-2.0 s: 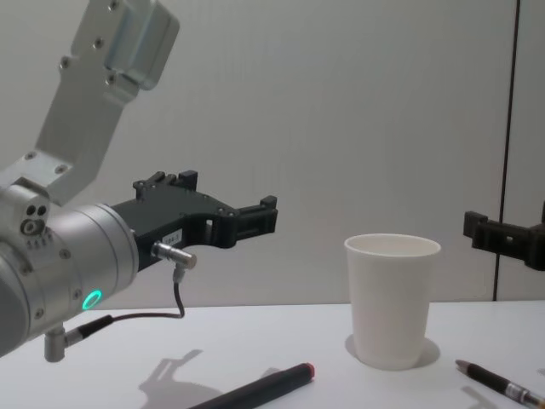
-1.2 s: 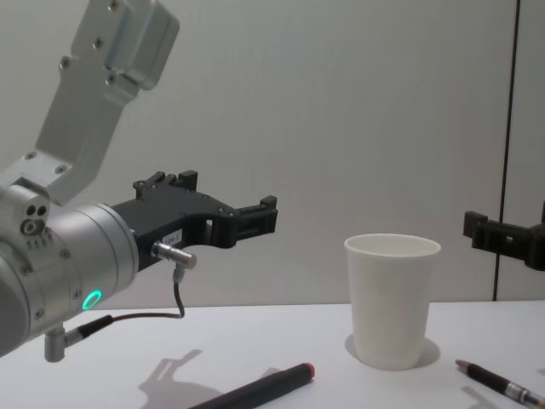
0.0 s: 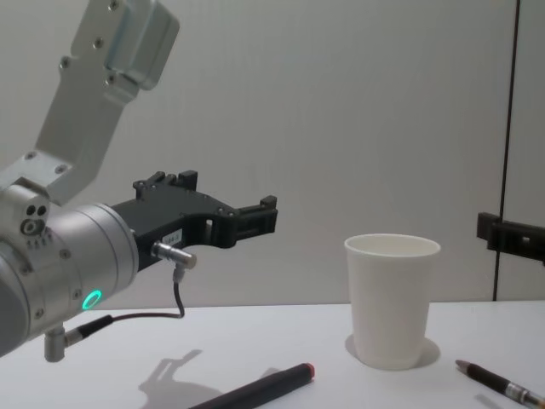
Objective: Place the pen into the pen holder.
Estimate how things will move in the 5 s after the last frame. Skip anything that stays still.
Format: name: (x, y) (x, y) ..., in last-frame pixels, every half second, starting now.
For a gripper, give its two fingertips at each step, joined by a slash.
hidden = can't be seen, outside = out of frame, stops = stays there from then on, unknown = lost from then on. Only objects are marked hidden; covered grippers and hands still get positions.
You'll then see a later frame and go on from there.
right gripper: (484, 225)/(543, 215) (512, 243)/(543, 234) (537, 290)/(543, 278) (543, 320)/(543, 305) (542, 326)/(543, 309) (525, 340)/(543, 320) (511, 357)/(543, 332) (498, 380)/(543, 353) (491, 395)/(543, 366) (488, 399)/(543, 370) (490, 398)/(543, 371)

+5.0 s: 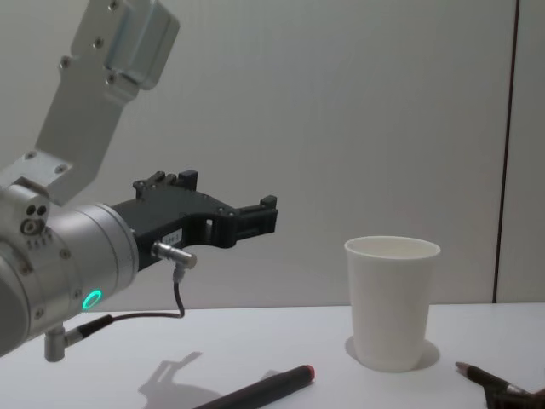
black ballpoint pen: (514, 392) (514, 392) (514, 392) (518, 392) (515, 353) (513, 268) (513, 164) (495, 107) (461, 116) (418, 137) (391, 155)
right gripper: (490, 398)/(543, 371) (492, 398)/(543, 377) (508, 392)/(531, 380) (509, 385)/(524, 378) (504, 346)/(520, 341) (502, 260)/(519, 255) (502, 153)/(522, 149) (486, 94)/(506, 87) (449, 105)/(468, 96) (407, 127)/(423, 117) (381, 146)/(395, 136)

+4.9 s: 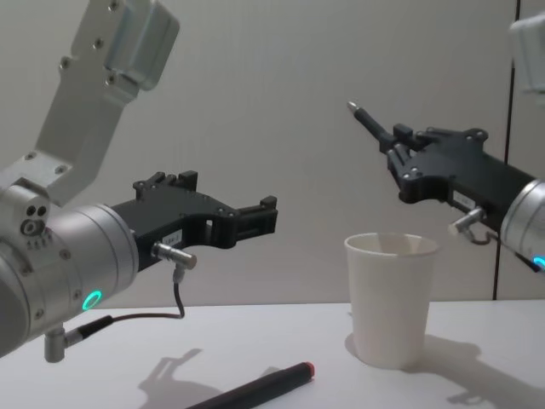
black ballpoint pen: (396, 152) (370, 166) (372, 218) (375, 269) (376, 279) stops
right gripper: (386, 143)/(400, 133) (362, 158)/(376, 148) (351, 166)/(376, 152) (341, 174)/(376, 155) (337, 176)/(389, 149) (352, 170)/(418, 141) (381, 169)/(450, 144) (421, 187)/(493, 167) (451, 208)/(526, 193) (470, 222)/(543, 210) (471, 223)/(543, 211)

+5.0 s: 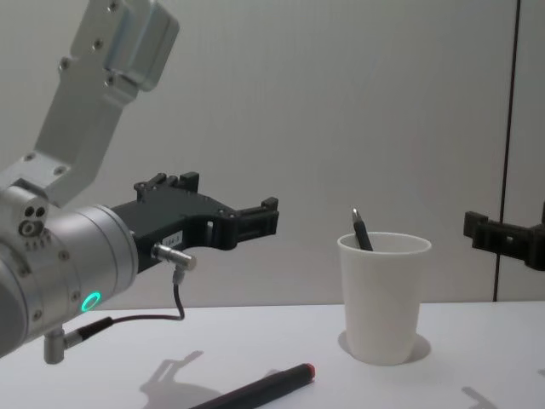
left gripper: (192, 181)/(272, 206) (196, 194)/(275, 220) (192, 227)/(267, 256) (192, 284)/(261, 320) (184, 340)/(248, 383) (178, 369)/(241, 401) (178, 383)/(240, 407) (181, 388)/(243, 407) (183, 392)/(246, 407) (191, 395)/(239, 407) (201, 398)/(228, 407)

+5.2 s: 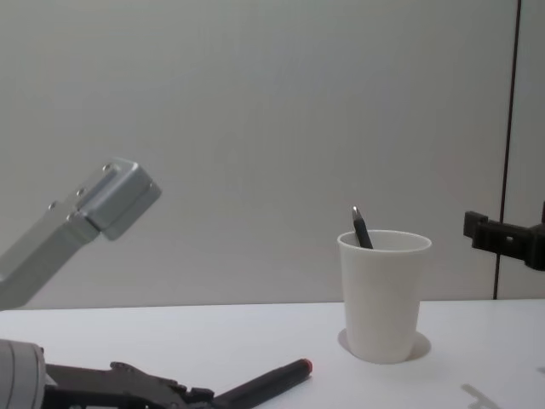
black marker with red ends: (240, 398) (240, 366) (240, 333) (277, 280) (314, 228) (348, 208) (382, 197) (398, 193) (402, 192) stops
left gripper: (205, 400)/(222, 407) (208, 369)/(225, 379) (211, 338)/(228, 349) (245, 287)/(264, 298) (279, 236)/(299, 247) (310, 218)/(333, 229) (342, 208)/(365, 219) (357, 204)/(381, 215) (361, 204)/(385, 215) stops
right gripper: (471, 223)/(543, 211) (471, 223)/(543, 211) (471, 223)/(543, 211) (471, 223)/(543, 211) (471, 223)/(543, 211) (471, 223)/(543, 211) (471, 223)/(543, 211) (473, 221)/(543, 212) (482, 214)/(543, 214) (508, 196)/(543, 219) (501, 165)/(539, 221)

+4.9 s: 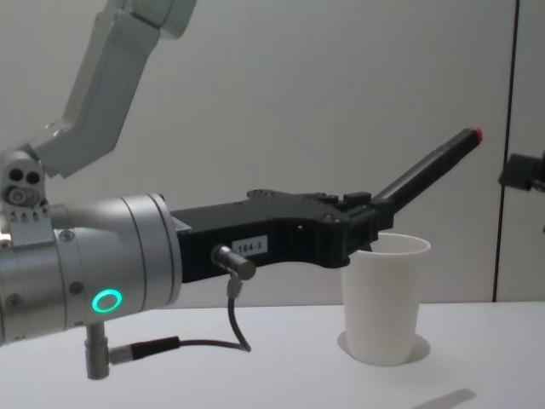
left gripper: (362, 204)/(387, 214) (362, 204)/(387, 214) (362, 204)/(387, 214) (362, 204)/(387, 214) (362, 204)/(387, 214) (362, 204)/(387, 214) (362, 204)/(387, 214) (362, 204)/(387, 214) (362, 204)/(387, 214) (363, 204)/(387, 215) (354, 200)/(402, 218)
right gripper: (508, 170)/(543, 222) (476, 146)/(513, 219) (456, 135)/(495, 216) (437, 127)/(478, 212) (419, 128)/(461, 211) (401, 133)/(445, 213) (392, 130)/(436, 210) (392, 133)/(431, 203) (401, 148)/(423, 186) (406, 154)/(421, 180) (408, 157)/(421, 180)

